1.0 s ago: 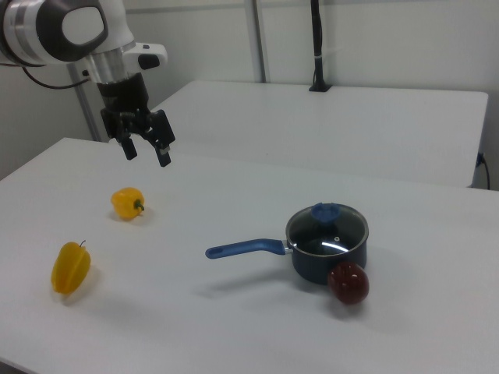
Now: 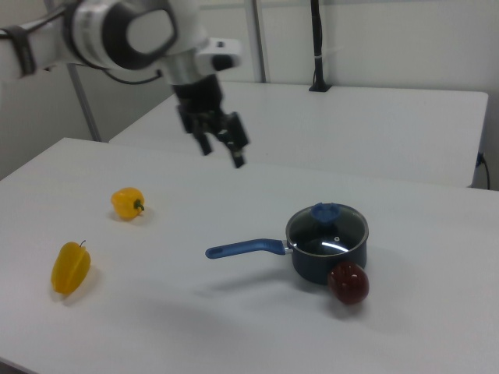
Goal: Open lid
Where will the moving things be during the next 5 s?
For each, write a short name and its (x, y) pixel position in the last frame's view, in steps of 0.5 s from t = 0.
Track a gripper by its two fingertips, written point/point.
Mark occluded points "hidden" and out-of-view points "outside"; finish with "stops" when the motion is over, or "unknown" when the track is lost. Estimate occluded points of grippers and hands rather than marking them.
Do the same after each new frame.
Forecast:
glass lid with blue knob: (327, 228) (327, 228) (327, 228) (327, 228) (328, 220) (328, 211) (290, 204) (247, 197) (205, 190) (198, 205) (199, 216)
black robot gripper: (207, 153)/(239, 166) (255, 175)/(287, 190) (302, 197)/(335, 214) (309, 208)/(341, 224) (313, 202)/(339, 215) (317, 196)/(336, 206) (279, 190)/(296, 198) (237, 183)/(253, 191) (194, 177)/(209, 184) (189, 192)/(203, 199) (188, 202)/(205, 210)

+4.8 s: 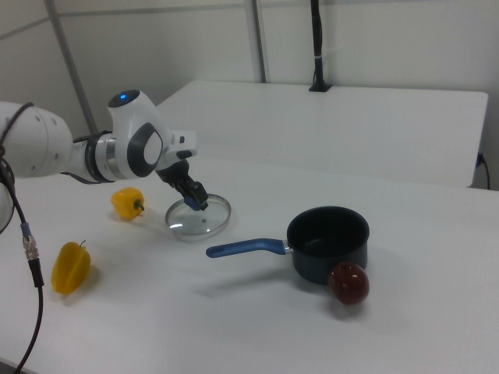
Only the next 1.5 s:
black robot gripper: (189, 202)/(203, 209) (187, 201)/(206, 211) (179, 193)/(202, 203) (167, 181)/(193, 187)

